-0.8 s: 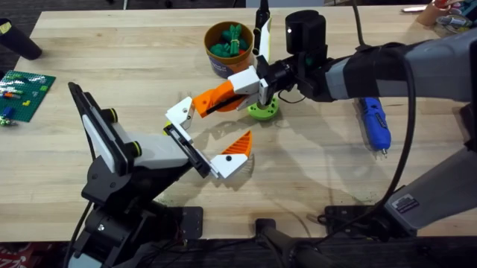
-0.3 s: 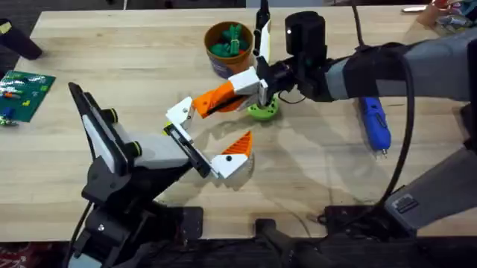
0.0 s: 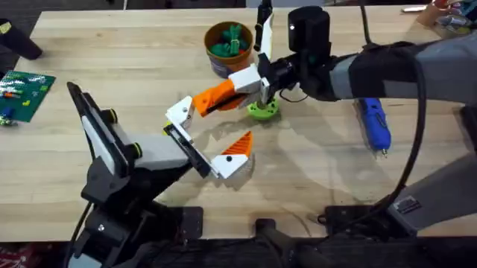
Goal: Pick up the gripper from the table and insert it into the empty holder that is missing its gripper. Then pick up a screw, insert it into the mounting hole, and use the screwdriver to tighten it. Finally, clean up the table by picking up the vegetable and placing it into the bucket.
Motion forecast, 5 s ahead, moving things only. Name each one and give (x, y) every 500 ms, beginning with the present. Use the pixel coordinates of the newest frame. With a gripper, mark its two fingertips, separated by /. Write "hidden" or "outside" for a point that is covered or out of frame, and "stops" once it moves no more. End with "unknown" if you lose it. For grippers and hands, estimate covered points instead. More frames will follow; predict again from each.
orange gripper finger: (206, 101) (200, 108) (195, 108) (209, 113) (215, 116) (220, 123) (222, 128) (223, 129) (223, 129) (222, 129) (218, 127)
left gripper: (213, 89)/(250, 130) (211, 89)/(249, 127) (207, 87)/(244, 121) (226, 99)/(254, 140) (235, 106)/(259, 150) (243, 117)/(262, 162) (247, 124)/(265, 170) (247, 124)/(265, 171) (247, 124)/(265, 172) (246, 124)/(265, 171) (243, 120)/(263, 166)
right gripper: (201, 112)/(207, 113) (194, 121)/(200, 121) (188, 121)/(195, 121) (192, 129)/(199, 128) (195, 132)/(203, 131) (196, 129)/(205, 132) (205, 127)/(216, 134) (222, 127)/(232, 135) (233, 128)/(241, 136) (234, 130)/(240, 137) (229, 128)/(236, 135)

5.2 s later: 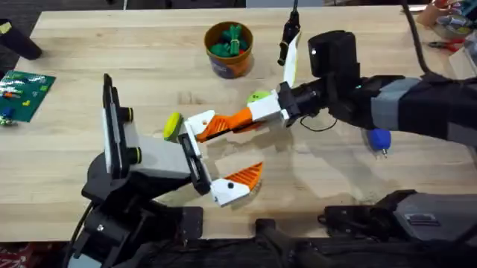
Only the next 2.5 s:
right gripper: (227, 125)/(233, 132) (222, 119)/(229, 127) (227, 124)/(233, 131) (220, 119)/(227, 127) (216, 122)/(224, 129) (210, 130)/(221, 138)

